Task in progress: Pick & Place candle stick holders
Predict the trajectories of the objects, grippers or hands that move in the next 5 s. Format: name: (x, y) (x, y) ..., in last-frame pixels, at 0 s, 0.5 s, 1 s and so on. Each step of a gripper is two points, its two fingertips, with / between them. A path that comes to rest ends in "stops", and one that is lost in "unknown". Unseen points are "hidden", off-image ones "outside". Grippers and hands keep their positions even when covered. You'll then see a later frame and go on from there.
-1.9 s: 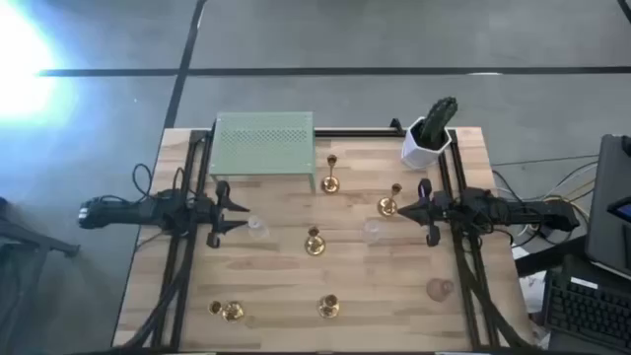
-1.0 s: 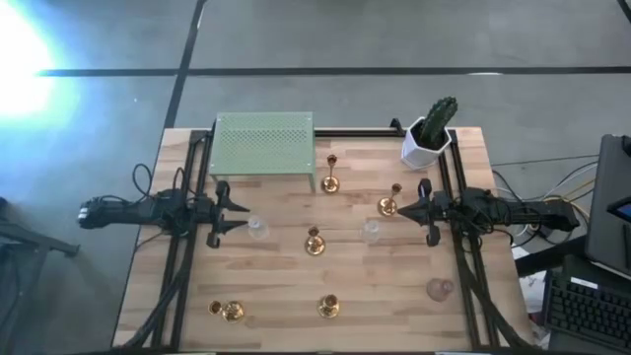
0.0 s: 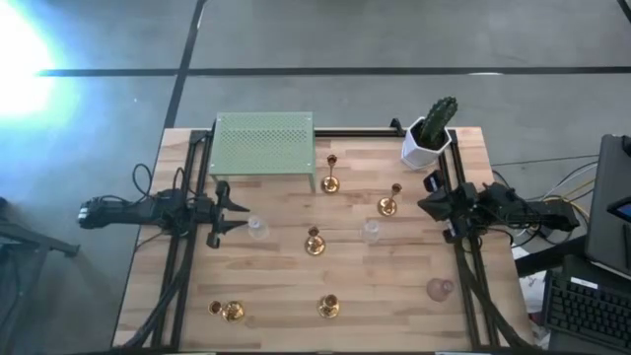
robot's right gripper: (417, 203)/(417, 203) (418, 208)/(418, 208) (422, 206)/(422, 206) (410, 193)/(410, 193) (388, 190)/(388, 190) (364, 176)/(364, 176) (343, 168)/(343, 168) (339, 175)/(339, 175) (342, 173)/(342, 173) (339, 176)/(341, 171) (330, 178)/(333, 169)

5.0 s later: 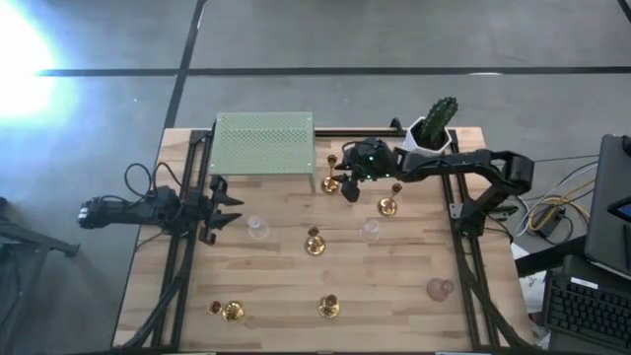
tall brass candlestick holder: (330, 177) (332, 175) (345, 159) (340, 163) (335, 168) (331, 172) (330, 174) (325, 179) (323, 177) (319, 168) (299, 122)
robot's left gripper: (246, 205)/(244, 216) (246, 203)/(244, 213) (244, 186)/(243, 197) (286, 179)/(288, 191) (315, 165)/(319, 176) (321, 175)/(322, 186) (321, 171)/(323, 182) (326, 175)/(327, 186) (326, 179)/(326, 180) (322, 170)/(322, 171) (299, 117)/(300, 117)
robot's right gripper: (330, 178)/(333, 169) (330, 167)/(330, 166) (342, 155)/(342, 155) (334, 165)/(334, 165) (328, 170)/(328, 170) (329, 170)/(329, 170) (327, 173)/(327, 173) (322, 175)/(322, 175) (320, 176)/(320, 176) (339, 168)/(339, 160) (365, 169)/(366, 162)

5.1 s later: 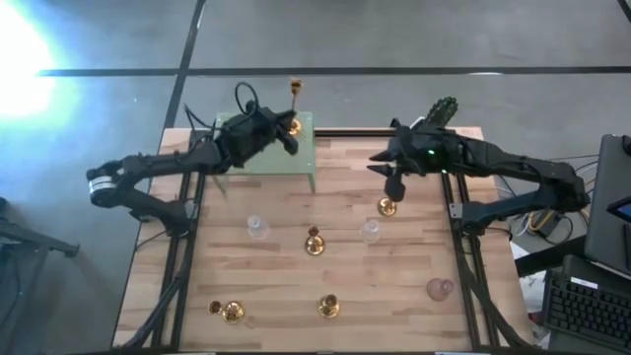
robot's left gripper: (293, 111)/(294, 111) (287, 105)/(288, 106) (296, 105)/(297, 106) (293, 104)/(294, 104) (293, 105)/(295, 106) (289, 108)/(293, 110) (281, 112)/(288, 119) (275, 145)/(274, 159) (261, 191)/(259, 205) (262, 205)/(261, 220) (265, 211)/(264, 226)
robot's right gripper: (368, 167)/(370, 161) (387, 167)/(388, 164) (388, 168)/(389, 165) (388, 168)/(388, 165) (388, 168)/(388, 165) (388, 168)/(388, 165) (388, 169)/(388, 166) (388, 174)/(389, 171) (388, 176)/(389, 173) (402, 191)/(402, 190) (397, 209)/(397, 208)

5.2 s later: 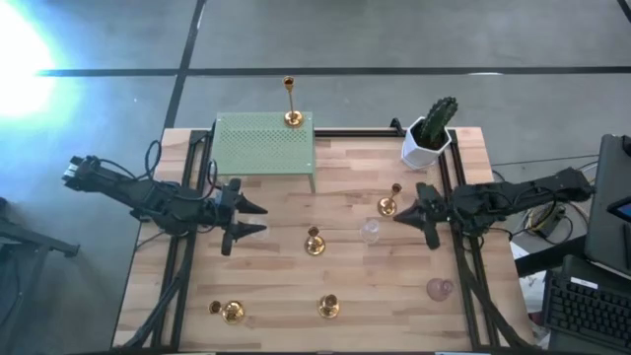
medium brass candlestick holder: (389, 202) (389, 202) (389, 202) (389, 202) (389, 202) (390, 201) (389, 198) (379, 189) (364, 174) (338, 180) (312, 186)
robot's left gripper: (267, 212)/(266, 227) (268, 211)/(267, 226) (272, 212)/(272, 227) (272, 211)/(273, 226) (272, 206)/(274, 220) (272, 205)/(274, 220) (272, 206)/(274, 221) (270, 200)/(273, 215) (260, 180)/(268, 193) (252, 180)/(256, 194) (273, 183)/(275, 198)
robot's right gripper: (393, 220)/(393, 220) (393, 247)/(393, 247) (383, 258)/(383, 258) (388, 217)/(388, 217) (390, 212)/(393, 209) (388, 200)/(395, 195) (389, 193)/(389, 193) (380, 184)/(380, 184) (360, 166)/(360, 166) (320, 163)/(320, 163) (298, 181)/(298, 180)

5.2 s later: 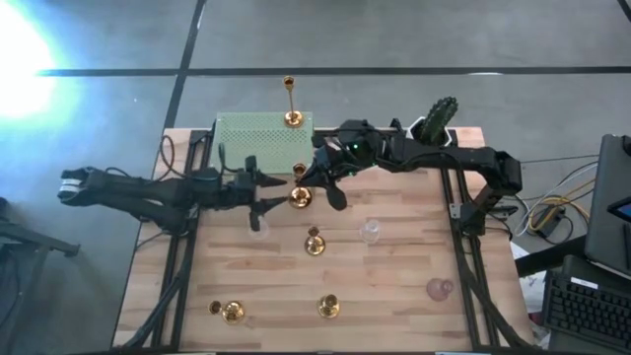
medium brass candlestick holder: (300, 188) (301, 191) (298, 187) (281, 173) (266, 160) (261, 143) (266, 133) (268, 124) (270, 122) stops
robot's left gripper: (287, 182)/(289, 197) (305, 178)/(307, 192) (303, 182)/(303, 184) (284, 169)/(285, 171) (268, 154)/(269, 155) (261, 138)/(262, 139) (267, 129)/(268, 129) (269, 120)/(270, 121) (271, 117)/(272, 117) stops
robot's right gripper: (297, 184)/(297, 184) (299, 186)/(299, 186) (301, 186)/(301, 184) (330, 190)/(328, 182) (348, 182)/(349, 177) (372, 180)/(373, 177) stops

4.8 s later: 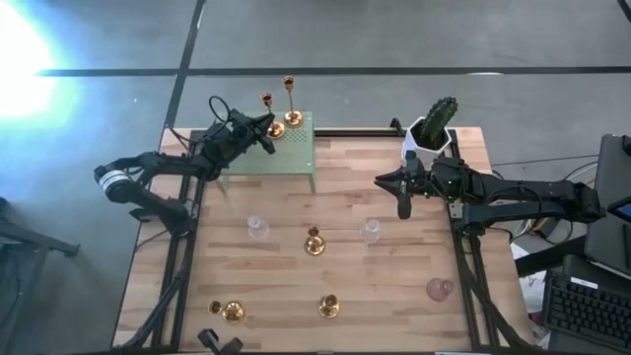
medium brass candlestick holder: (272, 119) (273, 120) (278, 126) (282, 133) stops
robot's left gripper: (273, 115)/(274, 115) (274, 116)/(275, 117) (280, 123)/(280, 124) (284, 130)/(285, 131) (289, 131)/(290, 132) (287, 129)/(289, 133) (280, 126)/(286, 136) (255, 137)/(261, 148) (243, 148)/(247, 160) stops
robot's right gripper: (374, 182)/(375, 179) (374, 182)/(375, 179) (374, 182)/(375, 179) (374, 182)/(375, 179) (374, 181)/(375, 178) (374, 181)/(375, 178) (374, 181)/(375, 178) (373, 185)/(374, 182) (371, 253)/(370, 251) (354, 281)/(352, 278) (336, 305)/(330, 294)

